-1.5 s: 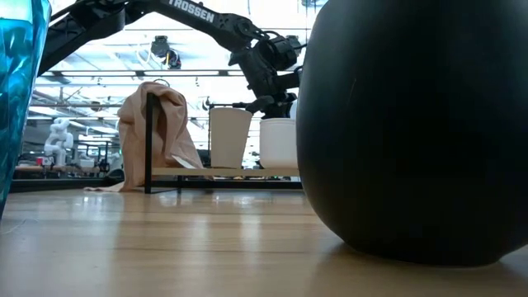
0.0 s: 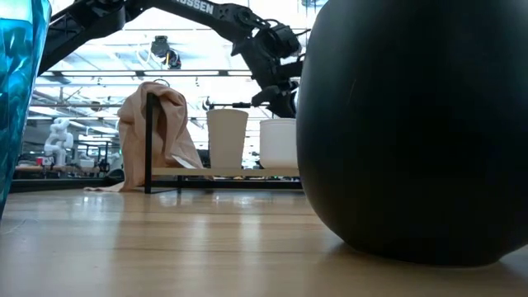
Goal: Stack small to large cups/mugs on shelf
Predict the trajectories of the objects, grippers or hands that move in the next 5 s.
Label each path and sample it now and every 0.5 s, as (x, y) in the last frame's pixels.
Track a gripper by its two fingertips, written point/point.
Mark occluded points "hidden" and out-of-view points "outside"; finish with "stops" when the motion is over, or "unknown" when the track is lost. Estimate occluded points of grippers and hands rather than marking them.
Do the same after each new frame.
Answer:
robot's left gripper: (297, 123)/(295, 124) (297, 119)/(295, 121) (294, 103)/(292, 105) (255, 2)/outside outside (103, 17)/(97, 9) (100, 8)/outside (108, 15)/(103, 7) (121, 24)/(117, 16) (122, 25)/(117, 18) (120, 27)/(114, 20)
robot's right gripper: (332, 65)/(337, 76) (332, 65)/(337, 76) (332, 65)/(337, 76) (344, 48)/(348, 61) outside/(374, 18) outside outside outside/(364, 18) outside/(326, 5) (368, 4)/(315, 55) (359, 24)/(310, 87)

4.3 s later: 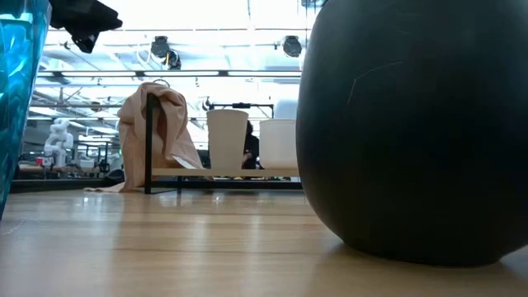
black mug: (429, 122) (429, 122) (429, 122) (429, 122) (436, 112) (396, 80) (274, 38) (285, 21) (266, 35) (266, 62) (259, 96)
robot's right gripper: outside/(320, 25) (360, 18)/(307, 78) (358, 61)/(307, 116) (354, 82)/(312, 127) (342, 97)/(327, 114) (311, 115)/(310, 116) (267, 45)/(267, 46) (292, 22)/(292, 23) (274, 34)/(274, 34) (270, 61)/(270, 61) (261, 91)/(261, 91)

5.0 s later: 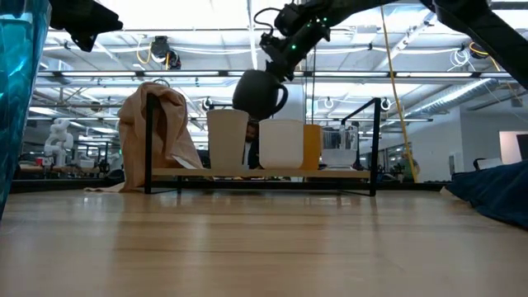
black mug: (259, 96) (259, 106) (264, 118) (267, 134) (266, 140) (265, 142) stops
robot's left gripper: (123, 28)/(119, 22) (123, 29)/(119, 22) (123, 30)/(118, 24) (123, 31)/(118, 24) (122, 31)/(118, 24) (122, 31)/(118, 25) (122, 31)/(118, 25) (122, 31)/(118, 25) (122, 31)/(118, 25) (126, 23)/(122, 17) (146, 15)/(141, 8)
robot's right gripper: (261, 91)/(261, 91) (260, 104)/(260, 104) (261, 112)/(261, 112) (263, 134)/(263, 134) (261, 134)/(262, 134) (260, 139)/(261, 139) (259, 138)/(260, 138) (258, 136)/(261, 137) (258, 109)/(260, 109) (292, 19)/(291, 23) outside

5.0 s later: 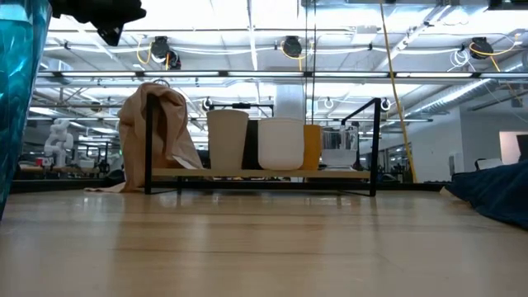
robot's left gripper: (146, 15)/(141, 8) (154, 23)/(148, 15) (140, 7)/outside (76, 6)/outside (3, 10)/outside outside (18, 16)/outside (36, 37)/(12, 5) (3, 82)/outside (14, 84)/outside outside
robot's right gripper: outside (387, 31)/(380, 39) (393, 26)/(385, 34) (393, 26)/(385, 34) (393, 27)/(385, 35) (393, 27)/(385, 35) (393, 29)/(385, 37) stops

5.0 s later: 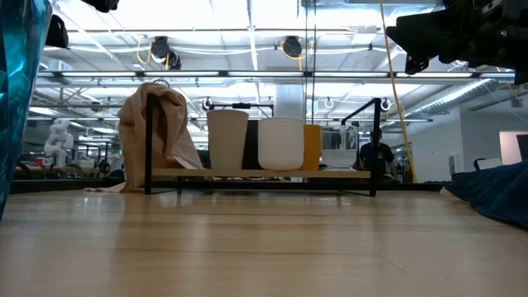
pink cloth: (154, 139) (154, 139) (154, 139) (154, 139) (154, 139) (154, 139) (155, 139) (158, 140) (155, 138) (149, 128) (155, 81)
robot's left gripper: outside (53, 21)/outside (118, 54)/(120, 53) (128, 61)/(134, 67) (129, 75)/(135, 84) (131, 84)/(139, 90) (140, 99)/(147, 105) (139, 108)/(145, 114) (142, 101)/(142, 101) (145, 65)/(146, 65) (146, 3)/(146, 3)
robot's right gripper: (392, 32)/(384, 40) (392, 32)/(384, 40) (392, 34)/(384, 41) (391, 41)/(384, 48) (391, 42)/(384, 48) (391, 45)/(383, 51) (391, 44)/(383, 51) (391, 44)/(383, 51) (391, 43)/(384, 49) (391, 43)/(383, 50) (391, 47)/(383, 54)

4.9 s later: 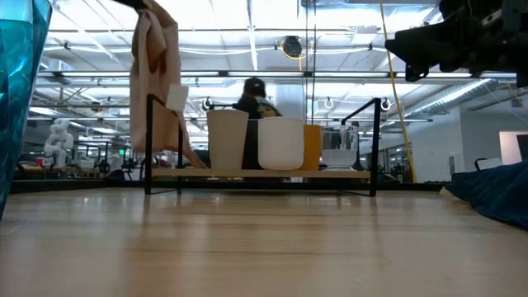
pink cloth: (158, 86) (141, 52) (147, 25) (144, 26) (122, 45) (96, 101) (82, 134) (73, 163) stops
robot's left gripper: (148, 11)/(148, 11) outside outside outside outside outside (42, 29)/(42, 29) (3, 112)/(3, 112) (1, 108)/outside (49, 16)/outside outside

